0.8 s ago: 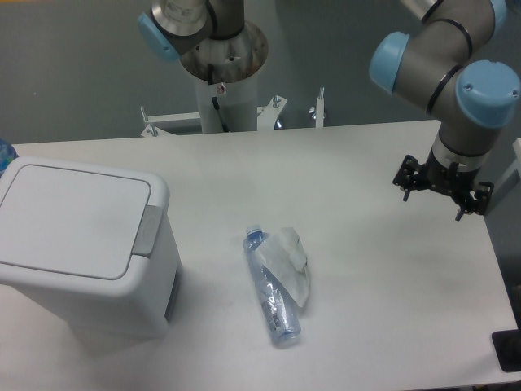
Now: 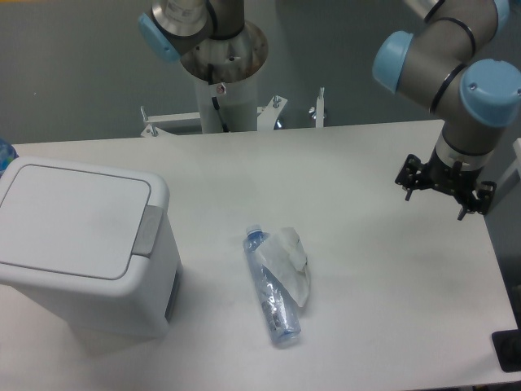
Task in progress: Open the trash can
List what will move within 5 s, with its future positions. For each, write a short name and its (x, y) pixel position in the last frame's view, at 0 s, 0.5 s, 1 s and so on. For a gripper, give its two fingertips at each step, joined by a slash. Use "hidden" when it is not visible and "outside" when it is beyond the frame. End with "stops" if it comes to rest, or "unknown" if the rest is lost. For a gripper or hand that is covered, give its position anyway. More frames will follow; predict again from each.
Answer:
gripper: (459, 214)/(411, 196) (453, 213)/(404, 200) (452, 217)/(402, 205) (437, 220)/(384, 213) (410, 225)/(353, 221) (321, 235)/(262, 229) (248, 233)/(186, 224) (224, 244)/(162, 233) (220, 243)/(160, 233) (221, 243)/(161, 234) (245, 242)/(185, 235)

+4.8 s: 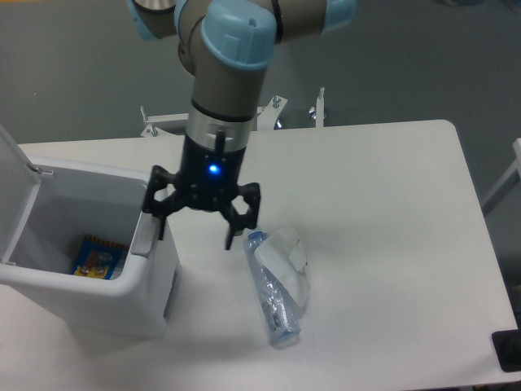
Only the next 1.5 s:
gripper: (221, 243)/(161, 234) (346, 241)/(291, 242) (429, 234)/(377, 235) (451, 222)/(399, 217)

